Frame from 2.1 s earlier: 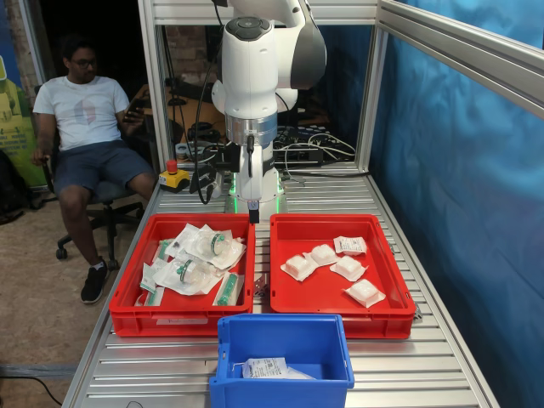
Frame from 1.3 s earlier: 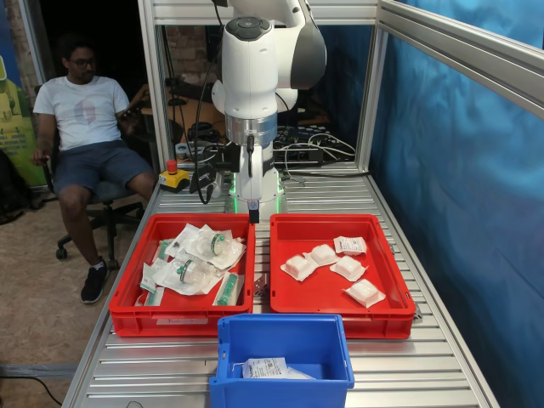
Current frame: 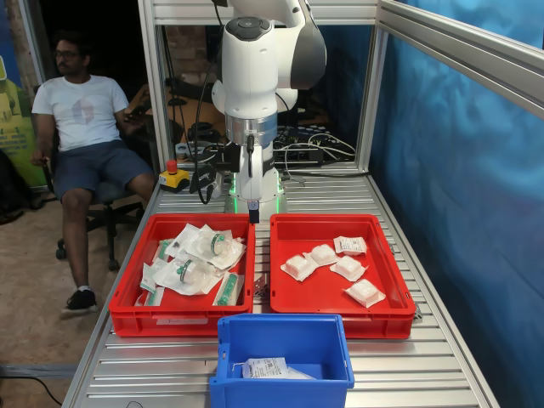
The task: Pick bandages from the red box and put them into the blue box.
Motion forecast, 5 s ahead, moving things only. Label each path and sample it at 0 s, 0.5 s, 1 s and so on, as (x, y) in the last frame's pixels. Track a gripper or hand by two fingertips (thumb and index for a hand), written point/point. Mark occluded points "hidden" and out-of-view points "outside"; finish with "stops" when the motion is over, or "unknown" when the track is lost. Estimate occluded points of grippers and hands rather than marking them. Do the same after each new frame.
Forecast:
gripper: (254, 224)/(254, 202) (254, 224)/(254, 202) (258, 227)/(257, 206) (275, 239)/(271, 217) (302, 255)/(293, 232) (311, 271)/(301, 247) (302, 276)/(294, 252) (292, 279)/(285, 255) (289, 281)/(284, 257) (293, 281)/(286, 257) (296, 279)/(288, 255)
hand on the right: (134, 112)/(144, 116) (135, 112)/(144, 116) (132, 112)/(142, 117) (127, 112)/(137, 118) (125, 112)/(135, 118) (125, 112)/(136, 118) (126, 111)/(137, 117) (127, 111)/(138, 117) (124, 112)/(135, 118) (119, 122)/(128, 127) (135, 143)/(141, 150)

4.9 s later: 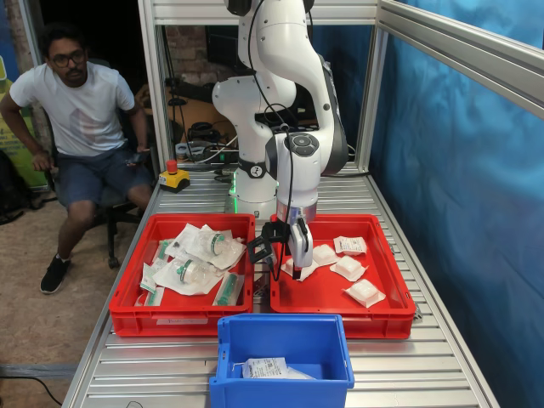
gripper: (296, 280)/(288, 255) (295, 276)/(287, 253) (298, 275)/(289, 252) (305, 273)/(295, 252) (304, 274)/(294, 253) (302, 275)/(292, 254) (301, 276)/(291, 255) (300, 277)/(290, 256) (299, 278)/(289, 257) (298, 279)/(290, 259) (298, 273)/(294, 264)
hand on the left: (53, 165)/(47, 171) (49, 162)/(45, 170) (44, 155)/(42, 164) (40, 166)/(37, 174) (46, 167)/(43, 175) (51, 168)/(48, 176) stops
hand on the right: (138, 154)/(144, 160) (123, 102)/(127, 110) (130, 96)/(129, 105) (105, 99)/(101, 115) (111, 99)/(106, 115) (116, 99)/(110, 115) (121, 99)/(115, 115) (122, 99)/(115, 116) (122, 99)/(115, 116) (120, 101)/(113, 118) (118, 102)/(111, 119)

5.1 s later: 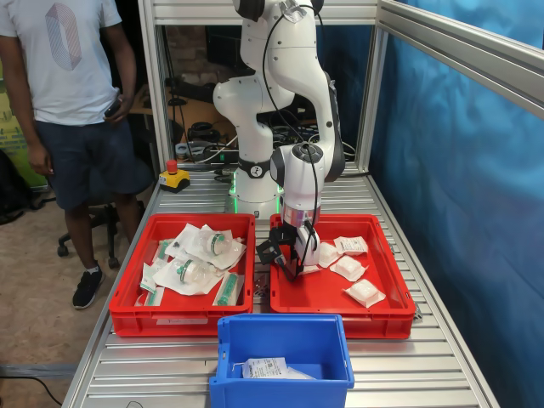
white wrapped bandage: (304, 263) (304, 263) (299, 262) (297, 252) (300, 230) (300, 217) (298, 230) (296, 265) (286, 290) (265, 300) (263, 303)
gripper: (298, 271)/(295, 265) (298, 271)/(295, 265) (292, 269)/(290, 263) (289, 258)/(287, 252) (290, 234)/(289, 228) (289, 219)/(287, 213) (286, 231)/(285, 225) (283, 265)/(283, 259) (273, 289)/(273, 282) (252, 298)/(254, 291) (250, 300)/(252, 293)

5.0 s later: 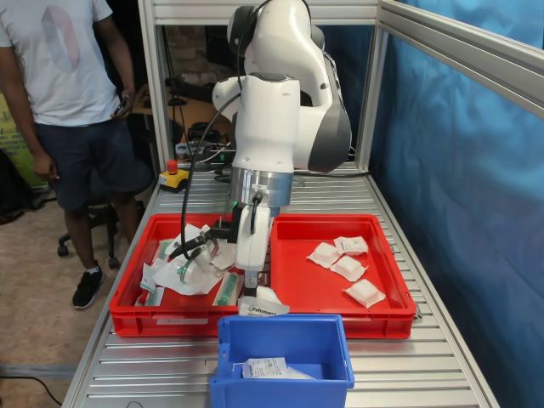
white wrapped bandage: (263, 303) (273, 303) (246, 360) (248, 367) stops
gripper: (250, 300)/(252, 293) (260, 300)/(261, 293) (265, 315)/(267, 287) (267, 319)/(269, 288) (268, 320)/(269, 289) (271, 318)/(272, 287) (280, 312)/(280, 282) (290, 288)/(288, 261) (292, 249)/(290, 226) (264, 216)/(264, 196) (239, 211)/(241, 191)
hand on the left: (59, 173)/(54, 182) (58, 173)/(54, 182) (58, 173)/(53, 181) (63, 171)/(58, 178) (82, 137)/(85, 150) (97, 115)/(106, 133) (100, 141)/(101, 154) (89, 146)/(82, 160) (84, 145)/(73, 160) (87, 143)/(76, 159) (88, 150)/(80, 162)
hand on the right: (124, 99)/(118, 116) (124, 99)/(118, 116) (124, 99)/(118, 116) (124, 99)/(117, 117) (114, 100)/(115, 119) (126, 102)/(135, 117) (180, 105)/(190, 111) (214, 125)/(224, 130) (222, 131)/(232, 135) stops

